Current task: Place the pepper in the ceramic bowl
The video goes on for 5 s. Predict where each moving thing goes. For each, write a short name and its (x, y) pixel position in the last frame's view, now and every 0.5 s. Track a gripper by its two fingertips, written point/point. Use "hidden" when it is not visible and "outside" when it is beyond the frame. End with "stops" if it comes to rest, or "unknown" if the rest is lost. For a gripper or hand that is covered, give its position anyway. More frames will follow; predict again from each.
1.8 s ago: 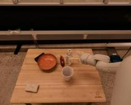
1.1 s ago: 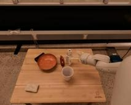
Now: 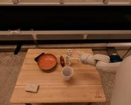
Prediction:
robot's right gripper: (69, 59)/(76, 52) (69, 59)/(76, 52) (70, 56)/(76, 49) (70, 52)/(74, 44) (66, 55)/(68, 45) (64, 56)/(64, 46) (63, 59)/(63, 49) (62, 59)/(61, 50) (61, 59)/(59, 50) (62, 62)/(61, 53) (63, 62)/(63, 53)

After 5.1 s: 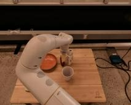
dark red pepper: (62, 61) (63, 61) (63, 62) (64, 61) (64, 61) (63, 61) (64, 59) (60, 57) (53, 57) (52, 58) (50, 60)
small white bottle: (70, 58) (69, 58) (69, 58) (70, 58) (70, 58) (72, 57) (73, 56) stops
robot's right gripper: (63, 62)/(63, 54) (60, 64)/(61, 56) (60, 65)/(61, 57) (60, 65)/(61, 57) (61, 65)/(62, 57) (62, 63)/(62, 59) (62, 59)/(62, 58) (58, 56)/(58, 56) (51, 57)/(51, 56) (47, 63)/(46, 57) (45, 66)/(43, 55)

